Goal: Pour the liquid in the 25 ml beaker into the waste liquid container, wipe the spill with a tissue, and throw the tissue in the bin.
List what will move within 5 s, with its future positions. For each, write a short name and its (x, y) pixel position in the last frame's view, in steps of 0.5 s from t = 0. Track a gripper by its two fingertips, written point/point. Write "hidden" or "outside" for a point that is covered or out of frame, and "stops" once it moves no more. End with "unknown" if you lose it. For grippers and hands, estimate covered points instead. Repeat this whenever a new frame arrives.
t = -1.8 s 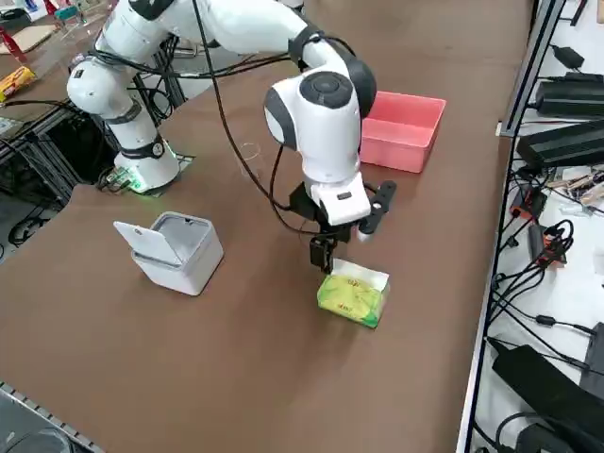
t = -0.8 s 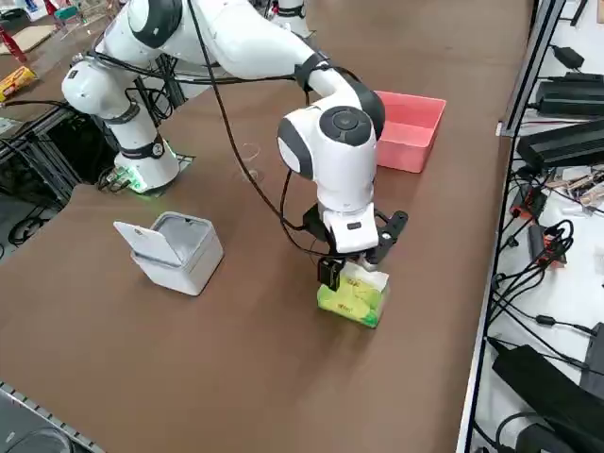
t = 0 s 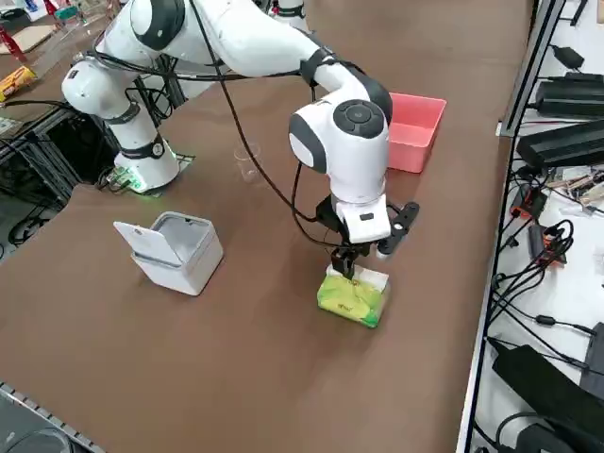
gripper: (348, 275)/(364, 254) (347, 276)/(362, 256) (344, 280)/(358, 260) (344, 279)/(357, 262) (345, 277)/(354, 266) (344, 277)/(348, 271) stops

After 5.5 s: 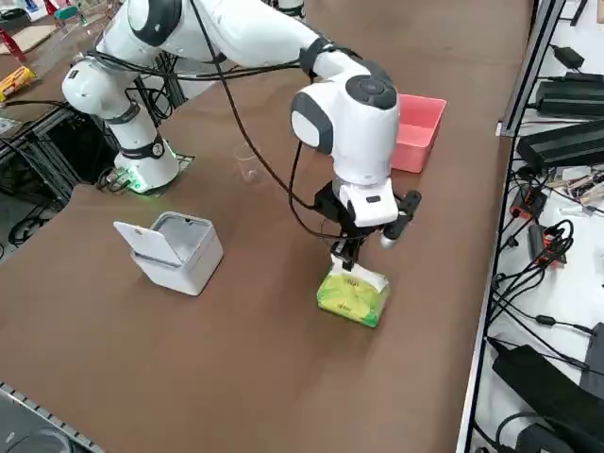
white tissue: (360, 273) (359, 264) (368, 241) (381, 213) (398, 178) (412, 158) (424, 144) (418, 145) (407, 151) (401, 156) (398, 160)
gripper: (350, 263)/(350, 263) (354, 247)/(354, 246) (359, 216)/(359, 215) (368, 184)/(368, 184) (391, 150)/(392, 149) (415, 111)/(415, 111) (416, 117)/(416, 117) (404, 133)/(403, 132) (397, 133)/(397, 133) (389, 136)/(389, 135) (384, 142)/(384, 141)

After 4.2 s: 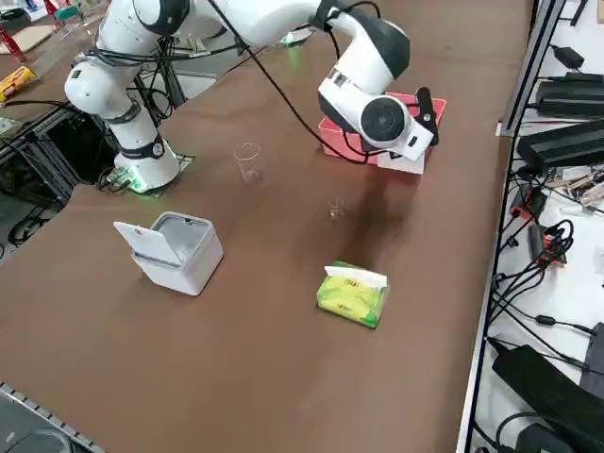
gripper: (392, 132)/(392, 132) (386, 139)/(386, 138) (384, 143)/(383, 143) (382, 148)/(382, 147) (381, 153)/(381, 153) (381, 160)/(381, 160) (380, 166)/(380, 166) (380, 171)/(380, 171) (382, 172)/(382, 172) stops

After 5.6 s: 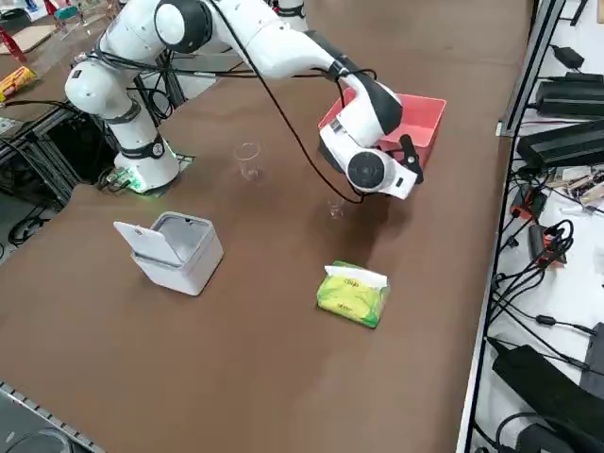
white tissue: hidden hidden hidden hidden hidden hidden hidden (380, 179) (382, 188) (366, 182) (345, 171)
gripper: (387, 172)/(387, 171) (391, 171)/(391, 170) (393, 170)/(393, 170) (394, 171)/(394, 170) (395, 170)/(395, 170) (395, 170)/(395, 170) (396, 171)/(395, 170) (391, 174)/(391, 174) (373, 169)/(373, 168) (349, 166)/(349, 165) (333, 142)/(333, 142)

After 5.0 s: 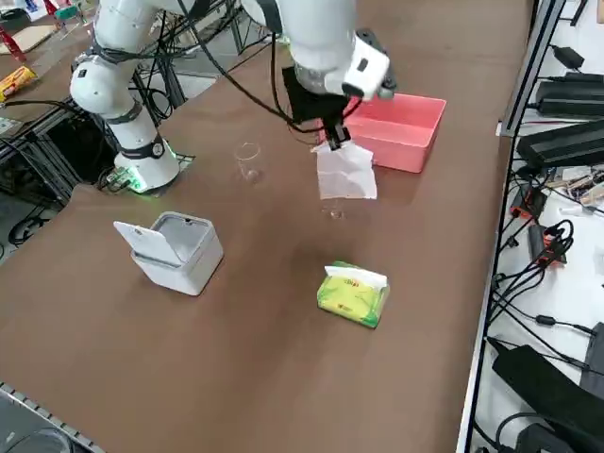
white tissue: (345, 171) (342, 171) (340, 171) (345, 168) (354, 165) (363, 162) (356, 148) (335, 140) (287, 160) (249, 176) (213, 190)
gripper: (333, 142)/(333, 142) (331, 141)/(331, 140) (329, 142)/(329, 141) (330, 142)/(330, 141) (344, 149)/(344, 148) (355, 143)/(355, 142) (350, 119)/(349, 118) (326, 104)/(325, 103) (279, 126)/(279, 126) (224, 157)/(225, 156) (184, 168)/(185, 167)

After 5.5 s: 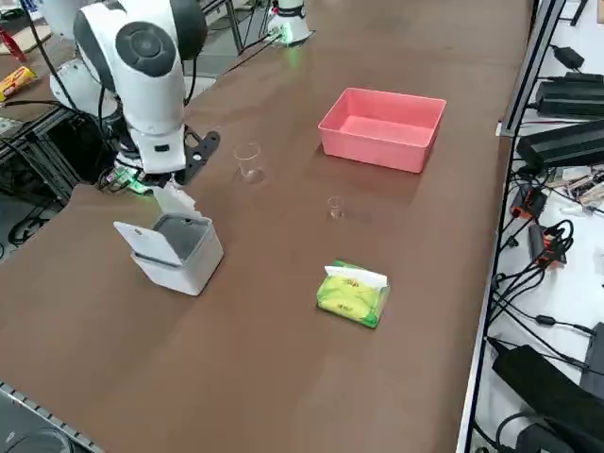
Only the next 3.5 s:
white tissue: (176, 204) (174, 210) (172, 216) (170, 221) (167, 227) (164, 232) (160, 237) (157, 241)
white lidded bin: (176, 254) (176, 254) (176, 254) (175, 254) (170, 257) (165, 259) (160, 262) (155, 268)
gripper: (163, 181)/(164, 180) (153, 185)/(155, 184) (139, 193)/(141, 191) (134, 209)/(135, 208) (133, 227)/(135, 224) (135, 232)/(138, 228) (132, 240)/(143, 223) (131, 243)/(146, 222)

